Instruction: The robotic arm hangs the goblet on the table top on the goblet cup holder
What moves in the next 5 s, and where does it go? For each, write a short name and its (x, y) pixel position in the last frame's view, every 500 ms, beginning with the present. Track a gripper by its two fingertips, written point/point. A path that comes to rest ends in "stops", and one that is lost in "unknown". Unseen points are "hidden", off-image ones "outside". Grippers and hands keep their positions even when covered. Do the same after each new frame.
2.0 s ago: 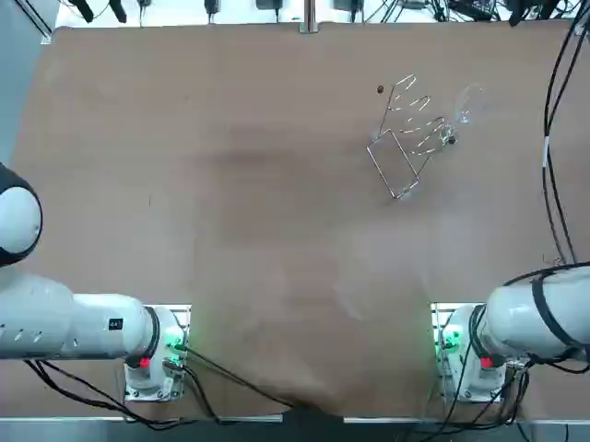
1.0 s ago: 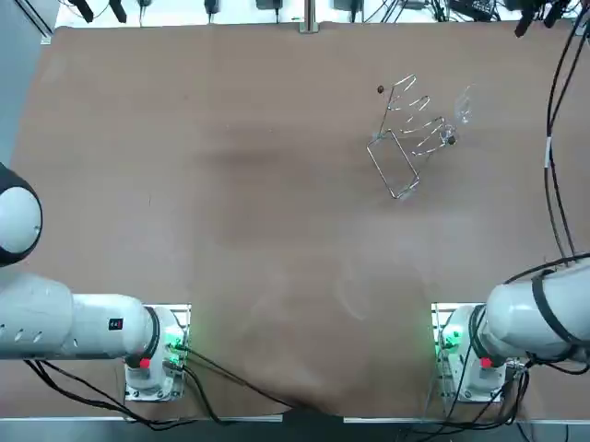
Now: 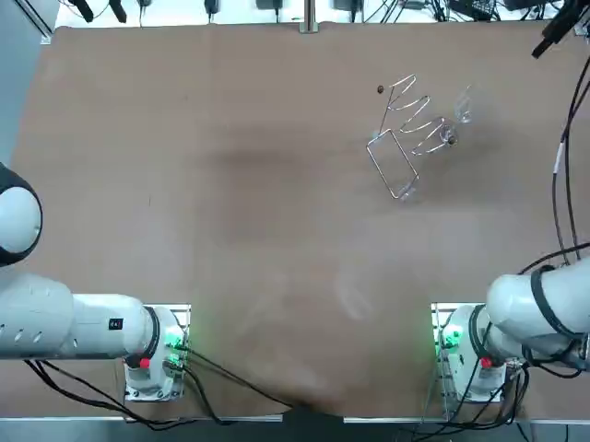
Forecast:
right gripper: (542, 37)/(535, 56) (517, 58)/(515, 80) (500, 72)/(501, 96) (490, 76)/(491, 103) (479, 81)/(481, 109) (472, 87)/(476, 115) (467, 92)/(471, 121) (459, 99)/(462, 127) (457, 103)/(459, 130) (454, 104)/(456, 131) (452, 104)/(453, 130)

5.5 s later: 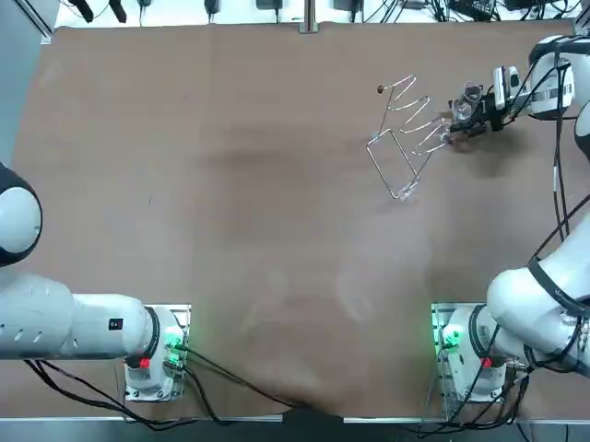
clear glass goblet: (462, 110) (461, 110) (461, 110) (461, 110) (461, 110) (461, 110) (461, 109) (461, 107) (462, 105) (462, 104) (467, 99)
right gripper: (450, 104)/(451, 130) (447, 105)/(449, 130) (446, 106)/(447, 131) (444, 108)/(445, 130) (444, 109)/(445, 131) (444, 110)/(445, 131) (444, 113)/(445, 131) (444, 116)/(445, 129) (444, 119)/(445, 126) (445, 118)/(446, 126) (450, 113)/(451, 121)

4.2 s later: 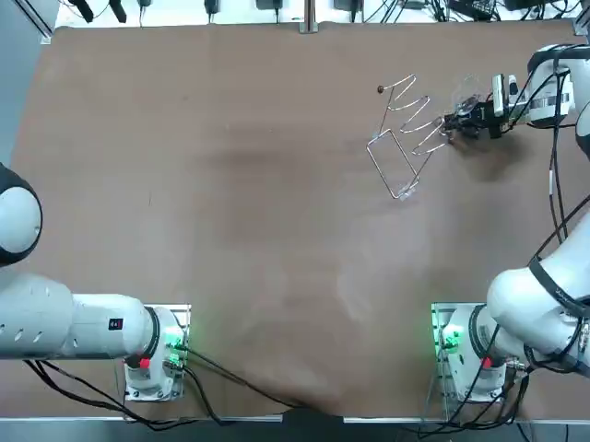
clear glass goblet: (462, 104) (463, 104) (471, 94) (479, 83) (485, 72) (490, 60) (495, 48) (495, 52) (497, 57) (499, 63) (502, 70)
right gripper: (444, 119)/(445, 126) (445, 118)/(446, 126) (456, 108)/(456, 116) (466, 99)/(467, 106) (478, 88)/(478, 96) (492, 77)/(491, 85) (505, 66)/(504, 74) (505, 75)/(503, 80) (504, 82)/(503, 86) (505, 86)/(505, 90) (505, 90)/(506, 94)

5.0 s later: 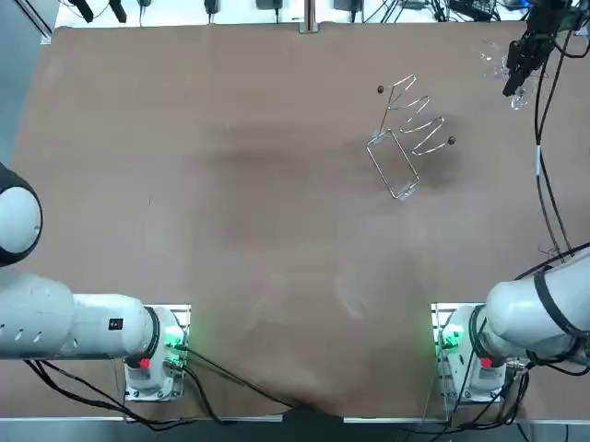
clear glass goblet: (502, 70) (494, 70) (484, 69) (478, 67) (473, 65) (467, 61) (456, 52) (443, 54) (433, 56) (430, 59) (426, 63)
right gripper: (505, 90)/(506, 94) (497, 87)/(499, 91) (483, 82)/(487, 85) (477, 75)/(481, 78) (470, 67)/(476, 72) (462, 64)/(467, 68) (452, 51)/(458, 55) (438, 52)/(444, 57) (427, 54)/(433, 59) (424, 57)/(430, 62) (420, 61)/(426, 66)

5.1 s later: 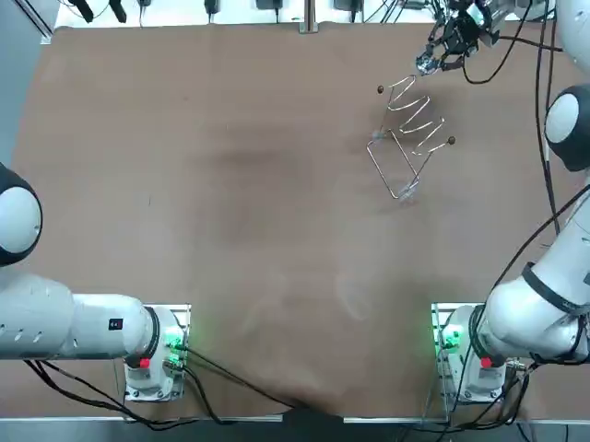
clear glass goblet: (425, 64) (424, 70) (421, 74) (416, 77) (414, 78) (417, 72) stops
right gripper: (419, 63)/(425, 67) (418, 68)/(424, 72) (415, 71)/(421, 76) (410, 73)/(416, 78) stops

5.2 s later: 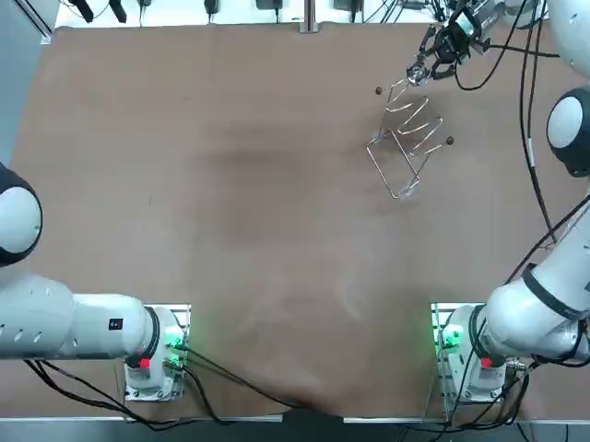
clear glass goblet: (417, 75) (416, 72) (414, 64) (412, 68) (415, 68) (422, 64) (426, 63) (423, 67) (418, 71) stops
right gripper: (410, 72)/(417, 76) (409, 69)/(416, 74) (407, 63)/(414, 67) (406, 66)/(412, 70) (408, 66)/(415, 70) (415, 62)/(422, 67) (420, 61)/(426, 65) (416, 65)/(423, 69) (412, 69)/(418, 73) stops

